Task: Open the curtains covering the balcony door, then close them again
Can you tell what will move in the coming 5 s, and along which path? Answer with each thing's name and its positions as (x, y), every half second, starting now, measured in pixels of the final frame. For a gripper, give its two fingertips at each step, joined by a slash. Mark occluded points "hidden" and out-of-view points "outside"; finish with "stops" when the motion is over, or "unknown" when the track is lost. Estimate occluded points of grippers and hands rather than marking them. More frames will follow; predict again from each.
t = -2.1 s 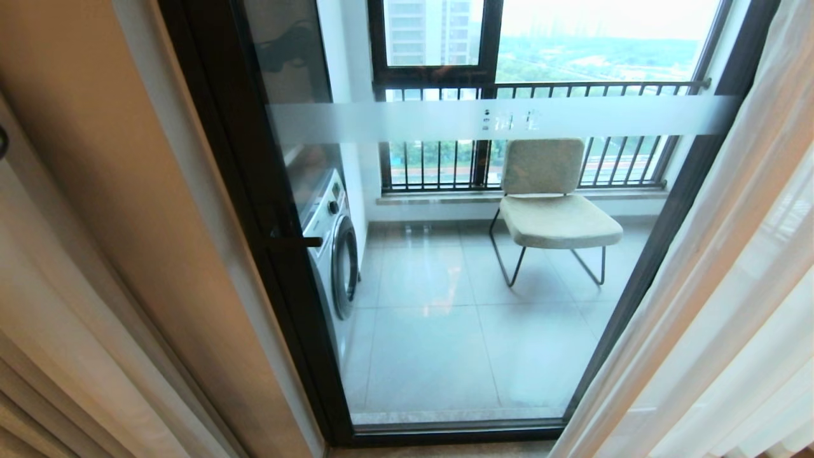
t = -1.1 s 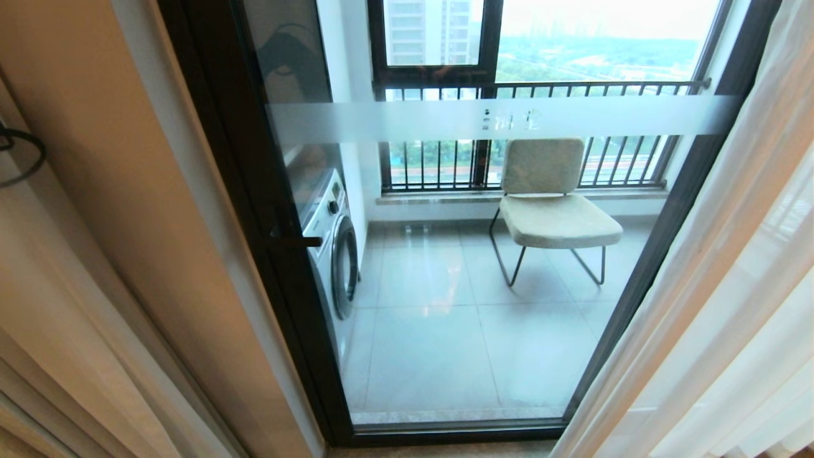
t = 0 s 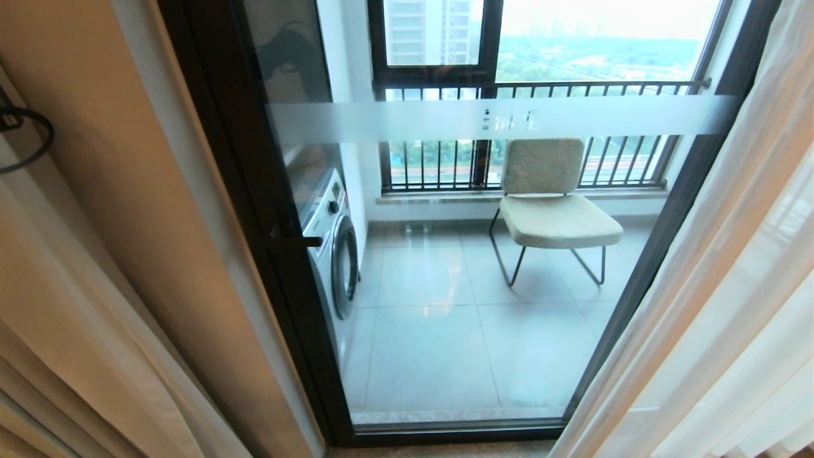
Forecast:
white sheer curtain: (75, 331) (87, 325) (104, 305) (123, 284) (140, 264) (159, 250) stops
robot's left gripper: outside outside (38, 32)/(41, 31) (122, 36)/(125, 36) (188, 27)/(191, 26) (251, 41)/(254, 41) (250, 47)/(252, 47) stops

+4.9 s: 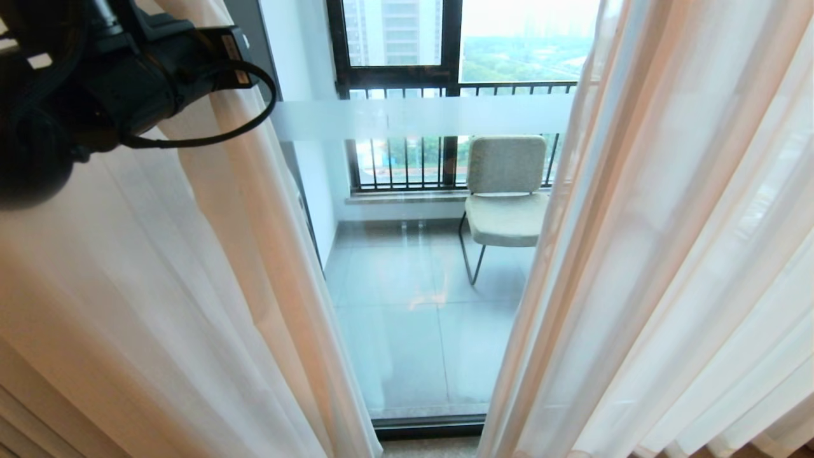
white sheer curtain: (158, 247) (155, 247) (155, 247) (155, 247) (154, 247) (153, 247) (153, 247) (153, 247) (157, 246) (169, 244) (203, 236)
brown heavy curtain: hidden hidden (806, 450) (801, 445) (792, 436) (785, 429) (779, 422) (772, 413) (767, 408) stops
robot's left gripper: (247, 48)/(249, 48) (248, 44)/(250, 44) (247, 43)/(250, 43) (246, 44)/(248, 44) (245, 43)/(247, 43) (242, 40)/(245, 40) (243, 41)/(246, 40) (244, 43)/(247, 43) (248, 46)/(250, 46) (282, 39)/(284, 38) (367, 10)/(370, 9)

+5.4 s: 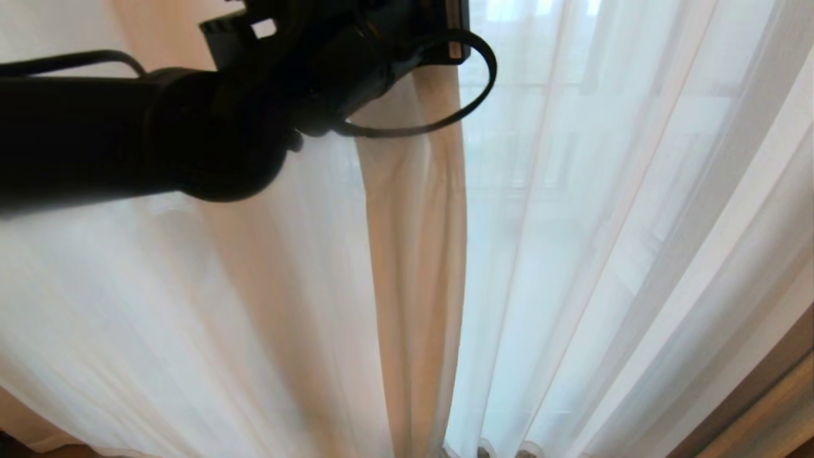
white sheer curtain: (230, 229) (246, 229) (228, 233) (187, 241) (150, 249) (131, 251) (119, 254) (109, 262) (106, 264) stops
robot's left gripper: (458, 11)/(461, 11) (515, 46)/(518, 46) (440, 34)/(443, 34) (319, 16)/(321, 16) (202, 39)/(205, 39) (170, 36)/(196, 34) (124, 46)/(194, 41) (37, 103)/(135, 94) (0, 136)/(51, 130) (13, 235)/(16, 235) (7, 370)/(9, 371)

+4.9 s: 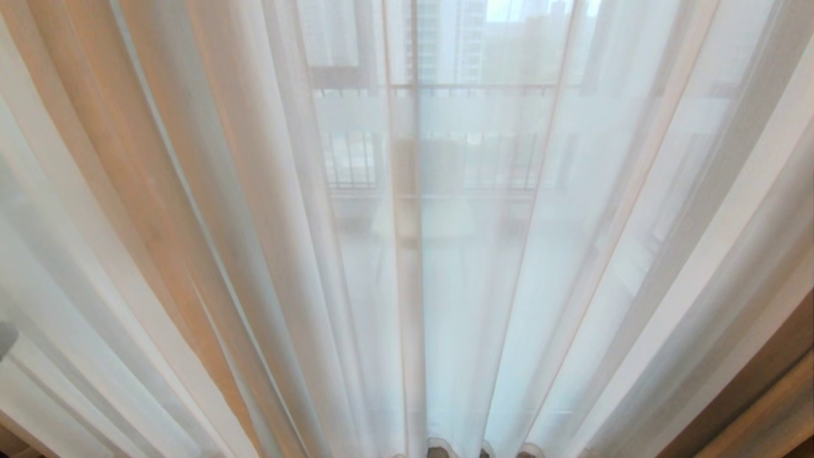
robot's left gripper: (12, 336)/(14, 336) outside outside outside stops

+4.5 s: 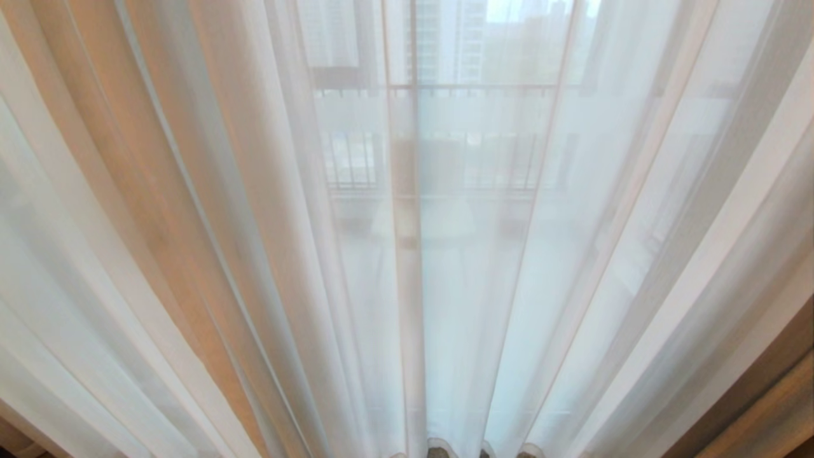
white sheer curtain: (102, 266) (101, 267) (89, 282) (74, 315) (60, 347) (49, 373) (42, 388) stops
brown heavy curtain: (766, 407) (765, 406) (759, 392) (749, 364) (739, 334) (727, 293) (721, 270) stops

